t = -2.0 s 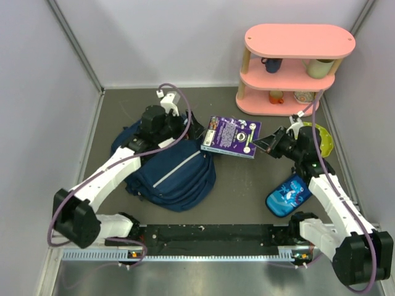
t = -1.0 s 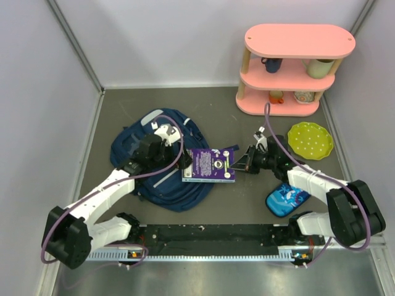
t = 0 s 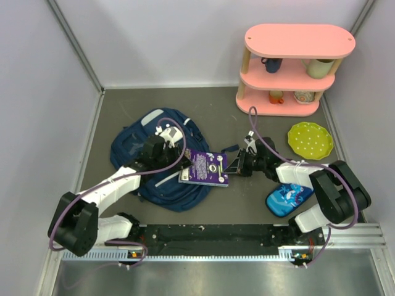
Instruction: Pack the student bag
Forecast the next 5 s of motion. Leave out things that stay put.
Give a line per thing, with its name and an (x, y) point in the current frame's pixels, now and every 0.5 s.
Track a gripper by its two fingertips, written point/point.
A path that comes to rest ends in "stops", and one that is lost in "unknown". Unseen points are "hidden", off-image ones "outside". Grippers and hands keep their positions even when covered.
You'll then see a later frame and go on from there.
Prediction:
purple book: (204, 168) (205, 165) (206, 164) (209, 166) (212, 169) (222, 163) (231, 158) (233, 160) (255, 149) (268, 155) (258, 158)
navy blue backpack: (163, 159) (166, 161) (169, 163) (171, 164) (173, 165) (185, 166) (194, 166) (194, 166) (197, 166) (197, 166) (194, 166)
robot's left gripper: (190, 164)/(192, 164) (186, 161)/(189, 161) (193, 159)/(195, 159) (199, 162)/(201, 161) (188, 162)/(201, 162) (171, 155)/(188, 156) (178, 159)/(194, 160) (181, 163)/(196, 164) (174, 160)/(191, 161) (153, 183)/(172, 176) (153, 176)/(172, 169)
robot's right gripper: (224, 172)/(225, 172) (221, 166)/(230, 171) (220, 164)/(227, 169) (217, 168)/(222, 174) (224, 169)/(225, 170) (246, 163)/(247, 164) (243, 159)/(245, 161) (246, 162)/(248, 163) (263, 149)/(264, 150) (282, 156)/(284, 157) (263, 159)/(265, 160)

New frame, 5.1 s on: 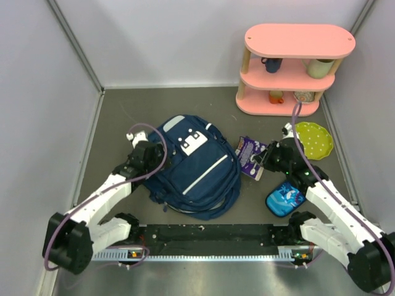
purple book: (252, 158) (251, 159) (265, 157) (267, 158) (267, 163) (264, 164) (263, 165) (262, 165) (253, 161) (232, 161) (214, 155)
navy blue backpack: (192, 166) (187, 163) (186, 163) (185, 162) (185, 162) (185, 162) (184, 162) (180, 157) (169, 146) (176, 151) (178, 153)
robot's left gripper: (151, 168)/(169, 160) (147, 153)/(166, 147) (167, 149)/(185, 154) (211, 176)/(222, 192) (220, 188)/(228, 198) (218, 184)/(225, 190) (219, 185)/(219, 185) (207, 161)/(207, 161) (192, 137)/(192, 137) (203, 136)/(203, 136) (204, 136)/(204, 136)
robot's right gripper: (255, 158)/(257, 159) (257, 158)/(259, 159) (273, 157)/(275, 158) (275, 159)/(277, 160) (273, 163)/(276, 164) (273, 163)/(275, 164) (272, 165)/(274, 166) (271, 166)/(273, 167) (263, 162)/(265, 163) (243, 162)/(244, 163) (229, 157)/(230, 159)

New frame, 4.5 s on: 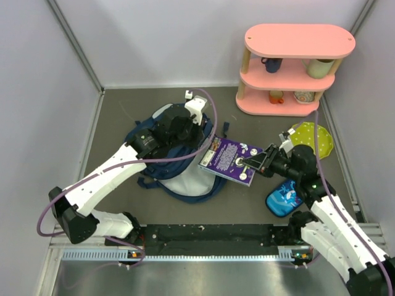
purple book: (230, 160) (212, 155) (194, 149) (188, 149) (186, 151) hidden hidden hidden hidden hidden hidden
robot's left gripper: (203, 136)/(203, 136) (204, 136)/(204, 136) (203, 136)/(203, 136) (202, 137)/(202, 137) (202, 137)/(202, 137) (203, 137)/(203, 137) (202, 137)/(202, 137) (202, 137)/(202, 137) (201, 138)/(201, 138) (202, 146)/(202, 146) (203, 148)/(203, 148)
robot's right gripper: (242, 161)/(243, 162) (228, 157)/(229, 158) (205, 155)/(207, 156) (196, 148)/(203, 156) (203, 159)/(206, 161) (189, 149)/(190, 149) (195, 146)/(197, 148) (195, 157)/(195, 157) (193, 154)/(195, 156) (213, 152)/(223, 156) (217, 160)/(227, 162)

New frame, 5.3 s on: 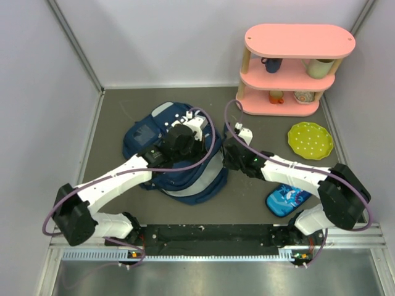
navy blue backpack: (177, 153) (176, 153) (177, 153) (178, 154) (175, 156) (172, 156) (169, 154) (168, 153) (168, 153) (168, 153) (173, 149)
robot's left gripper: (208, 155)/(208, 155) (210, 167)/(210, 167) (209, 172)/(209, 172) (209, 176)/(209, 176) (203, 180)/(203, 180) (192, 174)/(192, 174) (184, 170)/(184, 170) (185, 179)/(186, 179) (170, 161)/(190, 164) (152, 161)/(175, 162) (150, 162)/(173, 163)
robot's right gripper: (224, 161)/(225, 161) (229, 163)/(229, 163) (231, 164)/(231, 164) (233, 165)/(234, 166) (228, 160)/(234, 161) (217, 161)/(223, 162) (215, 162)/(220, 163) (221, 161)/(228, 163) (207, 162)/(218, 167) (200, 171)/(208, 175) (214, 162)/(215, 162)

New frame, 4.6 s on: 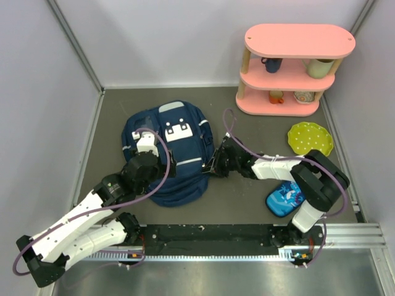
navy blue backpack: (169, 153) (174, 148) (178, 144) (177, 144) (176, 143) (178, 142) (180, 142) (181, 142) (182, 142) stops
robot's left gripper: (152, 161)/(174, 161) (151, 163)/(173, 163) (152, 167)/(174, 167) (155, 169)/(176, 167) (159, 176)/(179, 173) (156, 174)/(175, 169) (152, 178)/(170, 170) (149, 177)/(162, 168) (157, 170)/(158, 170) (162, 172)/(162, 172) (162, 174)/(162, 174)
robot's right gripper: (203, 172)/(205, 173) (219, 150)/(221, 151) (219, 153)/(231, 158) (207, 166)/(219, 171) (215, 170)/(215, 170) (231, 157)/(233, 158) (216, 166)/(227, 168) (197, 186)/(207, 186) (183, 185)/(192, 185) (184, 182)/(194, 182) (191, 186)/(202, 186)

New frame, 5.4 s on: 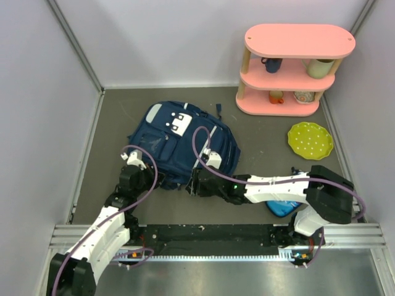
robot's left gripper: (165, 175)/(165, 175) (167, 175)/(167, 175) (167, 175)/(167, 175) (167, 175)/(167, 175) (167, 174)/(167, 174) (165, 176)/(165, 176) (158, 174)/(170, 172) (184, 180)/(195, 187) (195, 178)/(205, 188) (201, 184)/(201, 184) (195, 188)/(195, 188)
robot's right gripper: (187, 188)/(197, 188) (177, 189)/(186, 187) (179, 184)/(187, 182) (183, 181)/(187, 180) (185, 181)/(185, 181) (205, 187)/(205, 187) (210, 186)/(210, 186) (209, 185)/(210, 185) (210, 186)/(210, 186) (211, 186)/(211, 186) (214, 184)/(214, 183)

